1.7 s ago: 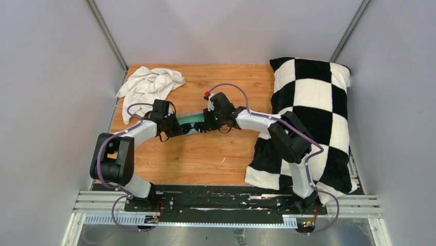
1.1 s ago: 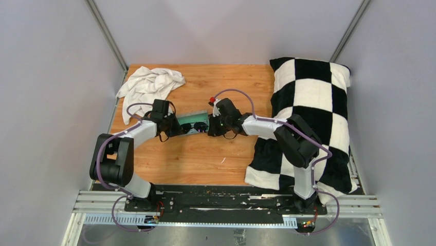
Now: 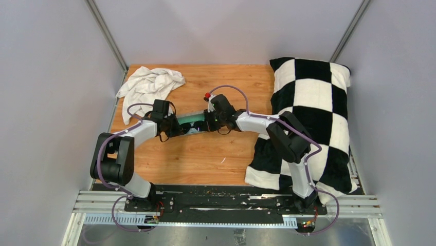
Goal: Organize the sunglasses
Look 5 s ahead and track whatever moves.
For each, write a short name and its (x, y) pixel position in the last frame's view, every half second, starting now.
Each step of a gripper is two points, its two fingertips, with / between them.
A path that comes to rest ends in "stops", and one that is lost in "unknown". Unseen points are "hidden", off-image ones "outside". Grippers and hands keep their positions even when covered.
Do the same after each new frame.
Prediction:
grey glasses case with green lining: (192, 123) (192, 123) (192, 123) (192, 123) (192, 123) (193, 126) (194, 129) (196, 133) (198, 134) stops
black sunglasses: (192, 127) (192, 127) (192, 127) (192, 127) (192, 127) (194, 129) (195, 132) (197, 135) (199, 136) stops
robot's left gripper: (184, 133)/(184, 132) (183, 128)/(184, 127) (182, 126)/(183, 126) (181, 126)/(182, 125) (178, 122)/(181, 121) (176, 105)/(181, 104) (176, 122)/(181, 120) (182, 133)/(187, 131) (183, 132)/(190, 129) (185, 127)/(190, 124) (187, 127)/(191, 126)
robot's right gripper: (203, 129)/(203, 129) (204, 130)/(204, 130) (205, 129)/(205, 129) (206, 128)/(206, 128) (207, 122)/(209, 121) (218, 135)/(222, 133) (222, 141)/(226, 139) (217, 144)/(221, 143) (211, 138)/(216, 137) (209, 136)/(213, 136) (209, 135)/(212, 135)

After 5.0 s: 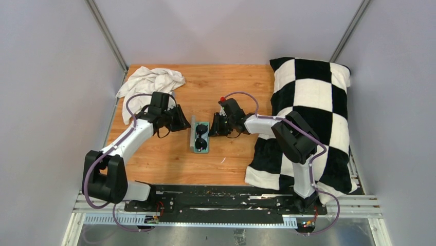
grey glasses case with green lining: (200, 135) (200, 135) (200, 136) (203, 136) (212, 136) (212, 136) (212, 135) (210, 134) (205, 119) (208, 111) (208, 111)
robot's left gripper: (187, 127)/(191, 126) (191, 129)/(193, 128) (201, 130)/(201, 130) (199, 133)/(200, 132) (193, 129)/(199, 128) (193, 136)/(210, 133) (203, 138)/(221, 139) (204, 136)/(218, 136) (197, 118)/(210, 119) (201, 112)/(217, 114) (196, 89)/(215, 90)
robot's right gripper: (209, 135)/(212, 135) (208, 135)/(210, 135) (208, 134)/(209, 134) (211, 132)/(213, 133) (217, 133)/(221, 133) (238, 123)/(249, 122) (252, 123)/(267, 120) (253, 124)/(267, 122) (262, 124)/(277, 122) (269, 129)/(285, 127) (269, 114)/(285, 112)

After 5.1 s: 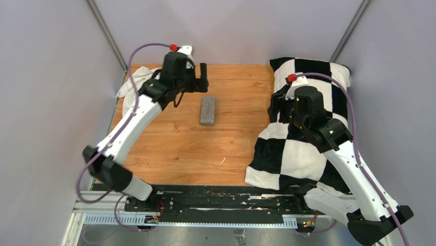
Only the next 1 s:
robot's left gripper: (187, 83)/(208, 83) (171, 124)/(191, 126) (176, 121)/(195, 121)

